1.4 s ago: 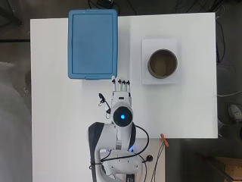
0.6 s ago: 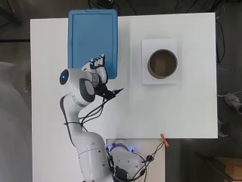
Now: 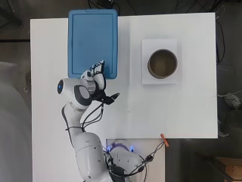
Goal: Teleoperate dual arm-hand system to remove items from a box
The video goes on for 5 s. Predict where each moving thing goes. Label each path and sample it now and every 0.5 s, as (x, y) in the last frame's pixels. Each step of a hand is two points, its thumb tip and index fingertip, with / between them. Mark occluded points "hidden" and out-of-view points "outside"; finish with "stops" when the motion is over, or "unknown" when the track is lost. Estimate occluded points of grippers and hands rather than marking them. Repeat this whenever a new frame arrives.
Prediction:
blue plastic lid: (93, 44) (93, 41) (92, 37) (92, 29) (93, 18) (93, 18) (93, 17) (93, 14) (96, 11) (101, 11) hidden
five-fingered robot hand: (89, 76)/(93, 66) (89, 72)/(92, 61) (89, 68)/(91, 57) (90, 61)/(93, 48) (89, 52)/(94, 38) (78, 61)/(84, 48) (82, 68)/(87, 54) (89, 56)/(95, 45) (87, 50)/(92, 39) (85, 50)/(93, 35) (100, 48)/(112, 34)

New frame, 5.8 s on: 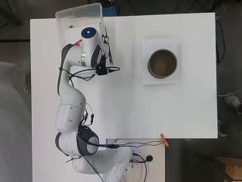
red and white snack packet: (83, 47) hidden hidden hidden hidden hidden (139, 82) (167, 85) (177, 69) (172, 62) hidden
five-fingered robot hand: (95, 45)/(104, 36) (90, 45)/(99, 36) (85, 45)/(95, 35) (78, 46)/(87, 38) (81, 48)/(88, 40) (94, 56)/(101, 50) (135, 85)/(144, 77) (162, 87)/(173, 80) (175, 75)/(183, 65) (170, 67)/(178, 57) (167, 60)/(177, 46)

